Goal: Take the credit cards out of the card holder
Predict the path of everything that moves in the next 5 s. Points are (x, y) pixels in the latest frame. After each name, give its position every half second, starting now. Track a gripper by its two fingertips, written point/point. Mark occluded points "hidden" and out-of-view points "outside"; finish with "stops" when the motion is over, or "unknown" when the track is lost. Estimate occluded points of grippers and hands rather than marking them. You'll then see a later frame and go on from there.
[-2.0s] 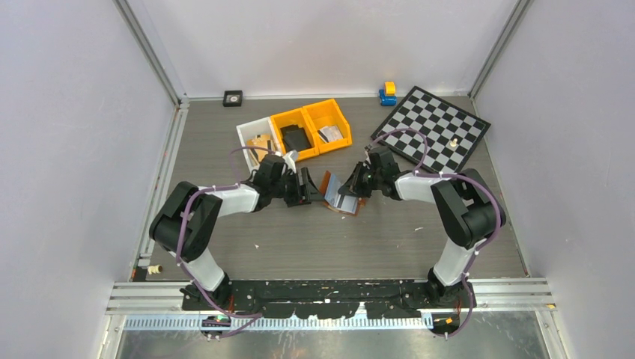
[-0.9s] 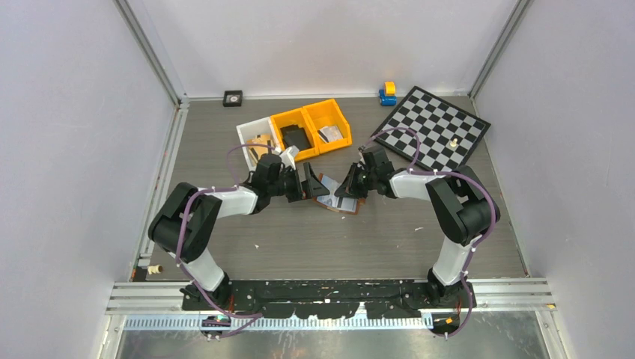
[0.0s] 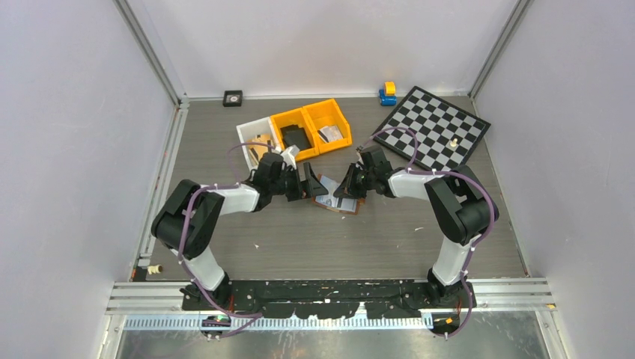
brown card holder with blue sleeves: (338, 194) (334, 191) (329, 188) (327, 185) (329, 182) (331, 178) (324, 180) (312, 182) (300, 183) (307, 187) (311, 189)
silver credit card: (345, 203) (341, 198) (337, 192) (335, 188) (336, 184) (337, 180) (331, 181) (333, 174) (339, 156) (332, 134) (328, 128)
robot's left gripper: (312, 195)/(327, 191) (322, 197)/(325, 196) (316, 194)/(317, 194) (315, 186)/(316, 186) (319, 184)/(319, 184) (320, 181)/(320, 180) (317, 182)/(318, 181) (302, 178)/(302, 178) (292, 186)/(293, 185) (295, 189)/(296, 188) (300, 192)/(300, 191)
robot's right gripper: (335, 195)/(335, 195) (335, 195)/(335, 195) (334, 191)/(338, 192) (330, 186)/(336, 189) (326, 182)/(332, 185) (328, 177)/(329, 179) (328, 177)/(328, 177) (336, 178)/(336, 178) (345, 159)/(345, 159) (337, 134)/(337, 134) (331, 130)/(331, 130)

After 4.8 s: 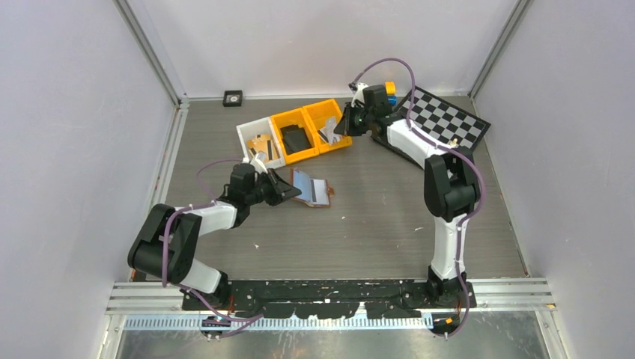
robot's left gripper: (299, 191)/(300, 191) (301, 192)/(301, 192) (301, 193)/(301, 192) (301, 191)/(302, 190) (306, 193)/(307, 192) (305, 194)/(305, 193) (296, 194)/(302, 190) (287, 186)/(296, 183) (284, 190)/(298, 184) stops
robot's right gripper: (335, 132)/(335, 132) (326, 128)/(327, 128) (330, 128)/(337, 128) (332, 162)/(350, 162) (336, 185)/(355, 185) (335, 189)/(351, 190) (338, 191)/(338, 191) (329, 187)/(349, 189) (324, 189)/(346, 190) (327, 187)/(350, 187) (306, 198)/(323, 187)

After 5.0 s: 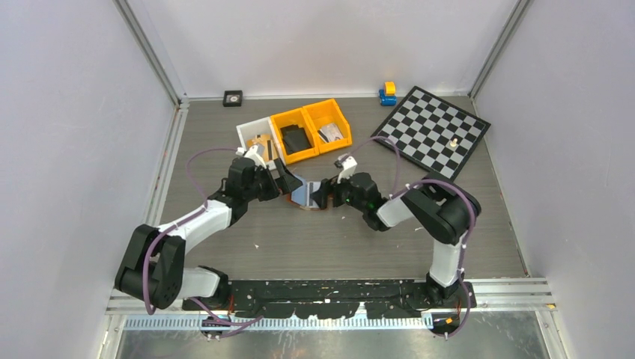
brown card holder with blue sleeves: (307, 192) (297, 198) (294, 201) (294, 202) (295, 202) (295, 203) (295, 204) (297, 204) (299, 203) (300, 199) (298, 191)
robot's left gripper: (281, 189)/(301, 182) (280, 188)/(301, 182) (279, 193)/(300, 185) (280, 196)/(304, 190) (282, 194)/(303, 189) (289, 188)/(306, 185) (281, 194)/(307, 196) (286, 194)/(304, 199) (289, 195)/(292, 195) (297, 202)/(300, 201) (295, 188)/(297, 187)
robot's right gripper: (311, 195)/(329, 186) (294, 201)/(310, 186) (318, 170)/(343, 164) (310, 195)/(329, 189) (311, 193)/(327, 190) (307, 199)/(322, 195) (312, 196)/(328, 193) (314, 192)/(330, 188) (314, 191)/(328, 188) (309, 195)/(327, 192) (312, 189)/(332, 189)

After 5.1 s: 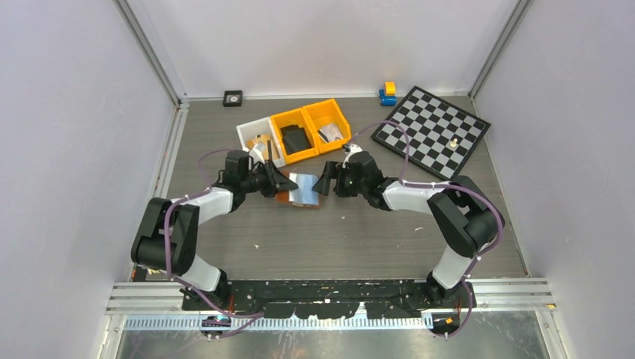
brown card holder with blue sleeves: (298, 190) (298, 181) (299, 178) (299, 178) (299, 178) (299, 179) (305, 177) stops
robot's left gripper: (295, 186)/(297, 185) (296, 176)/(298, 175) (297, 176)/(298, 174) (297, 177)/(298, 175) (297, 177)/(298, 176) (297, 178)/(300, 175) (283, 174)/(294, 169) (270, 181)/(286, 172) (286, 183)/(302, 180) (294, 189)/(309, 185) (299, 186)/(312, 183)
robot's right gripper: (313, 189)/(333, 189) (312, 184)/(324, 185) (316, 180)/(320, 180) (314, 179)/(319, 179) (314, 179)/(316, 179) (317, 180)/(317, 180) (324, 178)/(324, 178) (330, 176)/(331, 176) (330, 177)/(331, 177) (326, 176)/(327, 176) (323, 179)/(324, 179)

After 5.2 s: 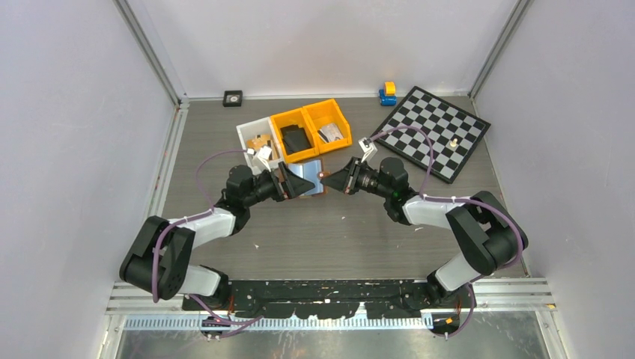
robot's left gripper: (301, 187)/(314, 184) (303, 185)/(315, 183) (303, 186)/(315, 183) (303, 187)/(308, 186) (303, 184)/(306, 184) (289, 184)/(299, 180) (280, 185)/(296, 178) (285, 182)/(299, 177) (301, 189)/(315, 185) (304, 190)/(309, 188) (302, 187)/(306, 186)

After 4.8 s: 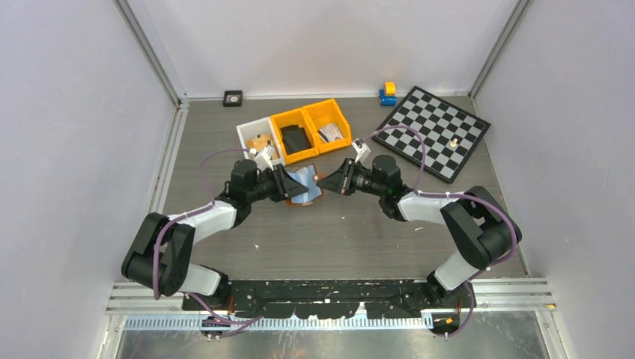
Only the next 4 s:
robot's left gripper: (303, 189)/(307, 188) (299, 185)/(303, 184) (285, 183)/(301, 178) (298, 190)/(313, 186) (301, 188)/(313, 184) (299, 186)/(306, 183) (280, 186)/(290, 180) (280, 186)/(295, 177) (295, 184)/(296, 184)

